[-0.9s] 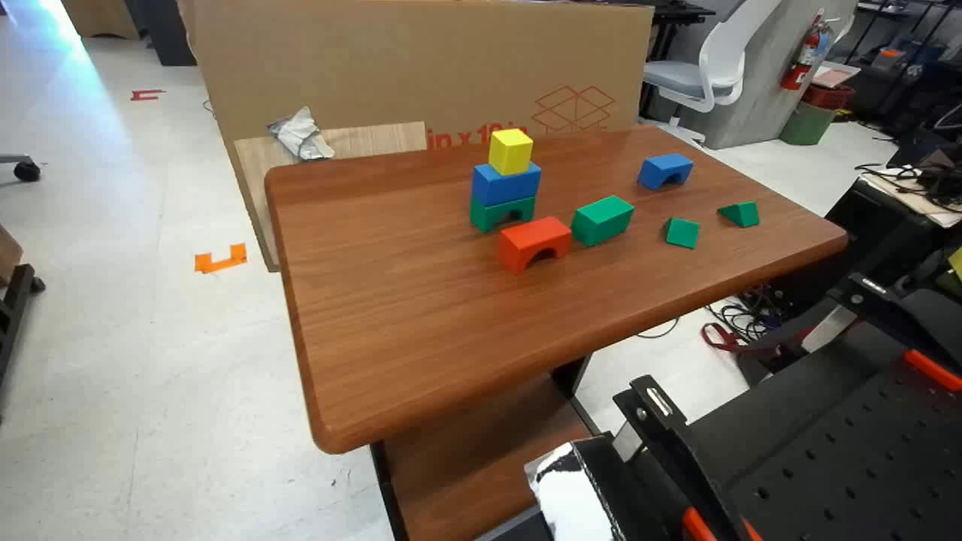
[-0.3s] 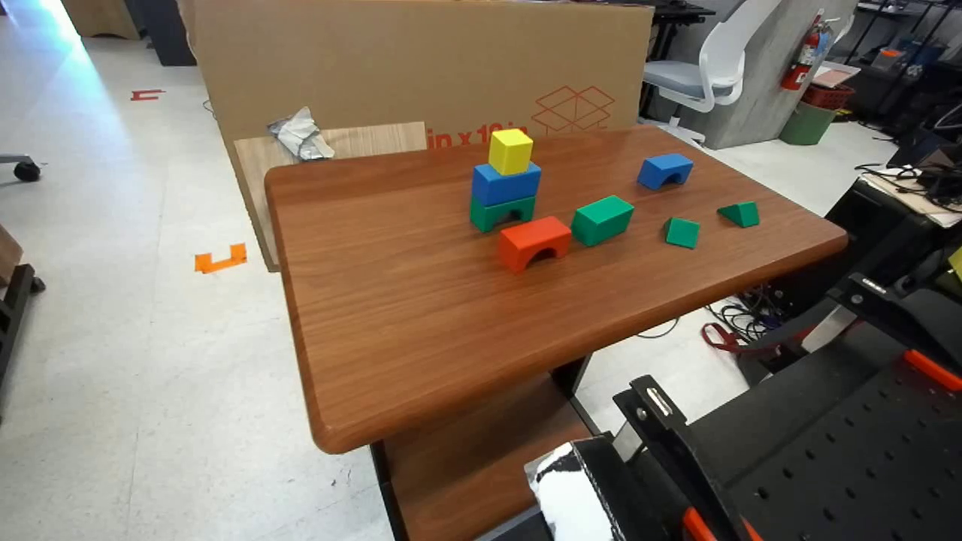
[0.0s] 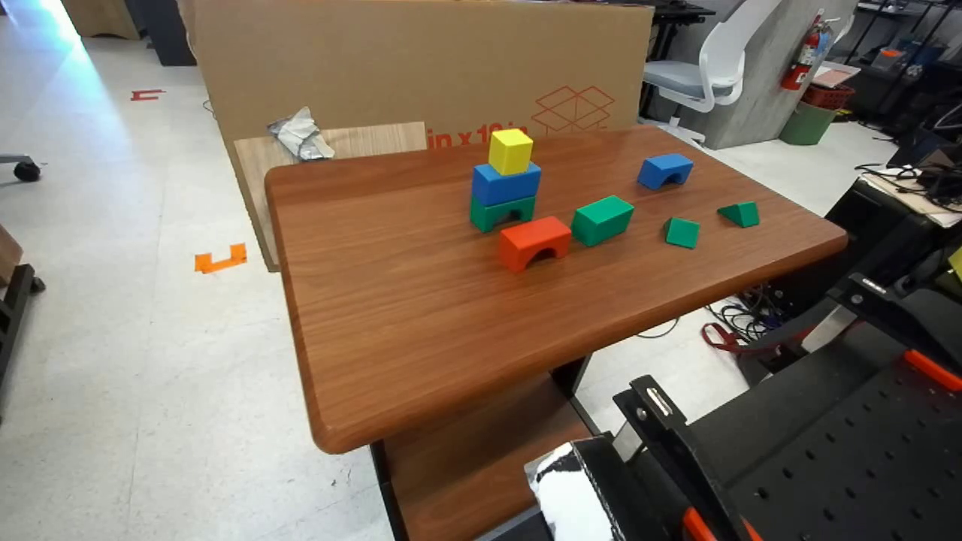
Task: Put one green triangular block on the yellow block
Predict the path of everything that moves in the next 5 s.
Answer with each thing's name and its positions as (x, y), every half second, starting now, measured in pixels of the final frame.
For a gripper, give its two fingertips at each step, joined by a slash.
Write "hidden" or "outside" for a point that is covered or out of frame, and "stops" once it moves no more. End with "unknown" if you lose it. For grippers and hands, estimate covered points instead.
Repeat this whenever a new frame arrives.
green triangular block: (740, 215) (740, 215) (740, 215) (740, 215) (740, 215) (740, 215) (740, 215) (741, 213) (741, 183) (737, 129) (733, 76)
robot gripper: outside outside outside (795, 62)/(866, 62) (757, 125)/(821, 118) (744, 175)/(804, 163) (729, 211)/(784, 196) (728, 218)/(761, 208) (727, 187)/(750, 181) (721, 132)/(749, 127) (715, 78)/(747, 73)

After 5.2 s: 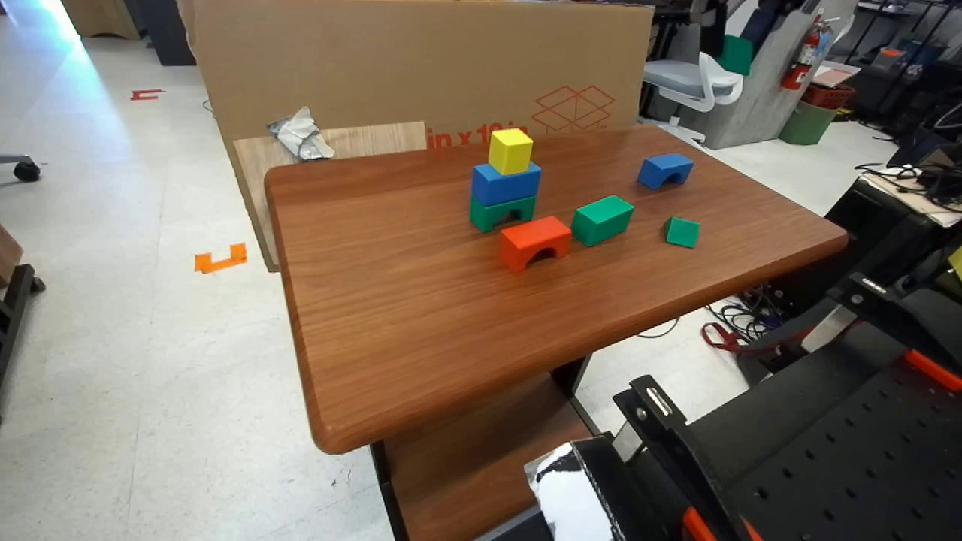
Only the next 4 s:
green triangular block: (732, 54) (667, 57) (602, 61) (554, 70) (539, 92) (524, 114) (519, 123) stops
robot gripper: (712, 56)/(747, 51) (647, 60)/(682, 56) (582, 63)/(617, 61) (533, 73)/(569, 72) (519, 95)/(552, 92) (505, 116)/(536, 113) (502, 116)/(546, 111) (504, 106)/(568, 98) (506, 96)/(591, 85)

